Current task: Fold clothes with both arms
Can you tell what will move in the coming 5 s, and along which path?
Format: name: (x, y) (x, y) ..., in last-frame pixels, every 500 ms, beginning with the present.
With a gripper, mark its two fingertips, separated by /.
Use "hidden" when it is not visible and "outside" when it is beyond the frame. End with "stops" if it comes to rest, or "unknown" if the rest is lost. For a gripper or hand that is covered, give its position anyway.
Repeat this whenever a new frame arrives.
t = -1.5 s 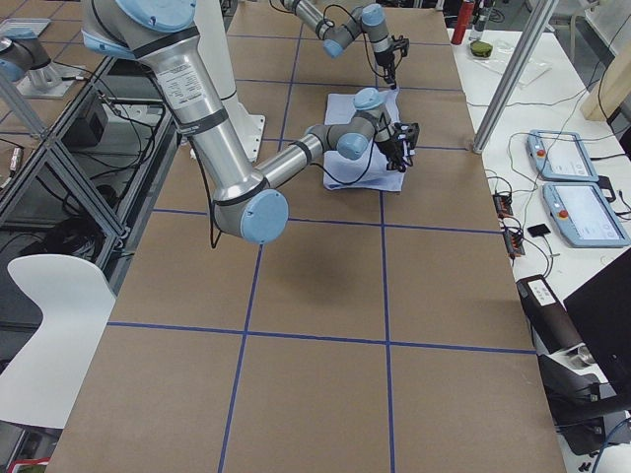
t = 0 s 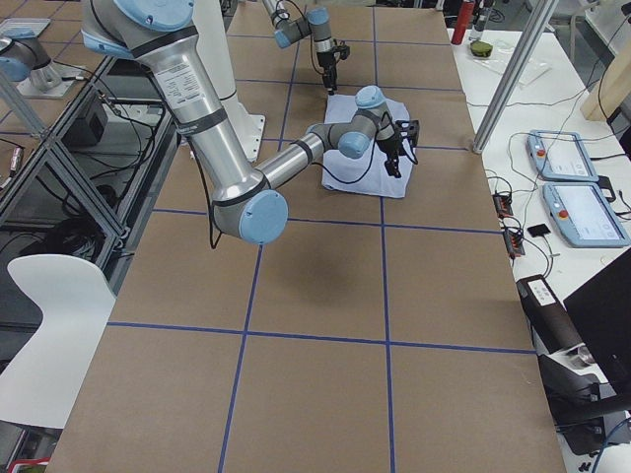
robot's left gripper: (336, 89)/(332, 96) (333, 94)/(331, 98) (330, 97)/(327, 101) (328, 100)/(327, 101) (336, 95)/(336, 95) (342, 89)/(340, 93) (342, 89)/(339, 95) (340, 91)/(337, 96) (335, 95)/(332, 100) (330, 99)/(327, 103) (329, 102)/(329, 102)
robot's right gripper: (402, 157)/(399, 177) (401, 156)/(398, 176) (401, 156)/(397, 176) (401, 154)/(397, 174) (400, 150)/(397, 170) (399, 145)/(396, 166) stops

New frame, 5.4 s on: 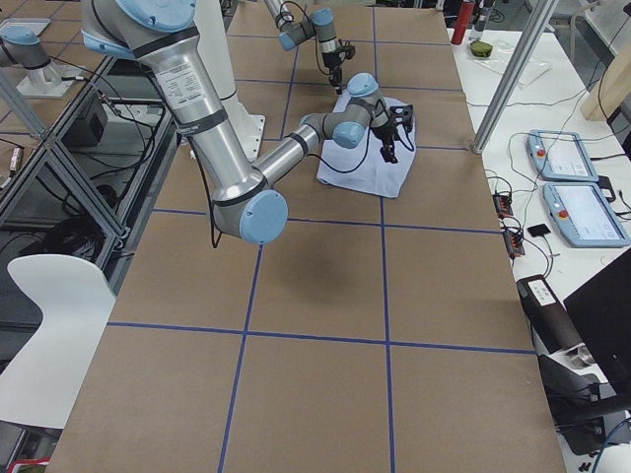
light blue shirt: (370, 143) (376, 132) (381, 125) (384, 126) stops
robot's left gripper: (340, 95)/(339, 95) (374, 77)/(374, 77) (410, 83)/(410, 83) (419, 88)/(419, 90) (409, 73)/(404, 82) stops
robot's right gripper: (398, 141)/(395, 162) (396, 141)/(394, 161) (394, 137)/(392, 158) (387, 132)/(384, 153) (377, 127)/(370, 146) (360, 131)/(349, 148) (354, 137)/(344, 151) (355, 144)/(345, 155) (353, 149)/(343, 159) (351, 150)/(343, 159) (348, 153)/(347, 154)

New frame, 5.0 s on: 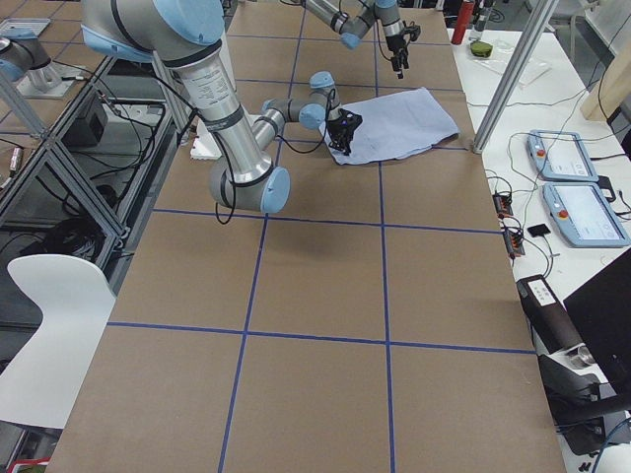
robot's left gripper: (406, 70)/(401, 79) (406, 70)/(401, 79) (406, 70)/(400, 79) (406, 69)/(401, 79) (406, 69)/(401, 79) (406, 69)/(401, 79) (406, 69)/(401, 79) (406, 69)/(400, 78) (387, 59)/(384, 65) (349, 76)/(353, 77) (334, 95)/(340, 95)
robot's right gripper: (348, 153)/(347, 154) (348, 151)/(348, 151) (353, 153)/(349, 158) (355, 148)/(343, 163) (352, 148)/(341, 162) (352, 150)/(341, 162) (350, 151)/(345, 157) (349, 149)/(348, 150) (349, 143)/(349, 144) stops

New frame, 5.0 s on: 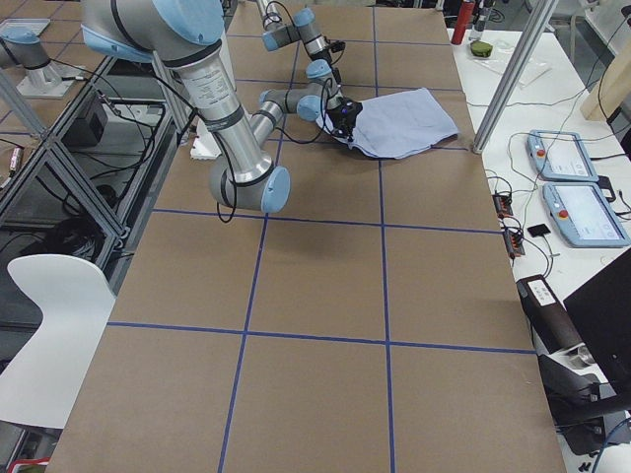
light blue shirt: (388, 123) (388, 123) (388, 123) (388, 123) (388, 123) (376, 128) (361, 134) (352, 139) (350, 141) (352, 142) (356, 141)
robot's left gripper: (335, 95)/(341, 94) (323, 106)/(329, 106) (313, 112)/(319, 112) (313, 115)/(318, 115) (315, 116)/(319, 117) (318, 113)/(318, 113) (311, 92)/(311, 92) (306, 73)/(306, 73) (327, 75)/(328, 75) (354, 82)/(354, 82) (377, 97)/(377, 97)
robot's right gripper: (352, 141)/(351, 141) (352, 141)/(351, 141) (351, 140)/(351, 141) (351, 140)/(351, 140) (351, 139)/(350, 140) (347, 141)/(346, 141) (318, 124)/(318, 125) (301, 113)/(300, 114) (325, 115)/(325, 116) (351, 123)/(350, 123) (367, 134)/(366, 134)

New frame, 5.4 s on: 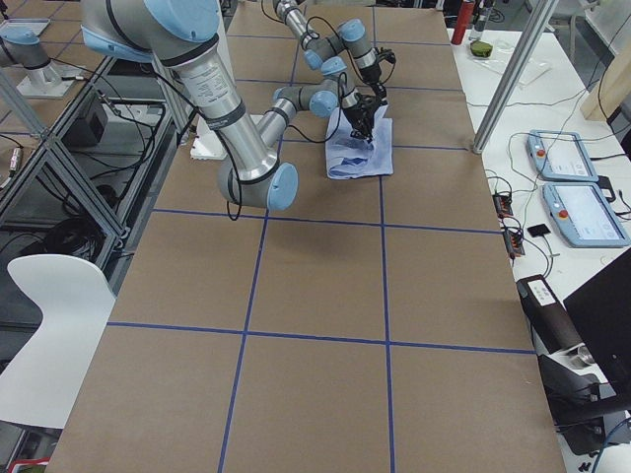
robot's left gripper: (386, 107)/(386, 108) (388, 112)/(389, 112) (385, 86)/(386, 92) (386, 30)/(381, 41) outside outside outside outside stops
robot's right gripper: (373, 145)/(372, 145) (377, 150)/(375, 154) (391, 138)/(389, 155) (405, 161)/(411, 182) (384, 222)/(398, 248) (325, 278)/(331, 311) (316, 294)/(322, 327) (315, 296)/(322, 329) (313, 299)/(320, 333) stops

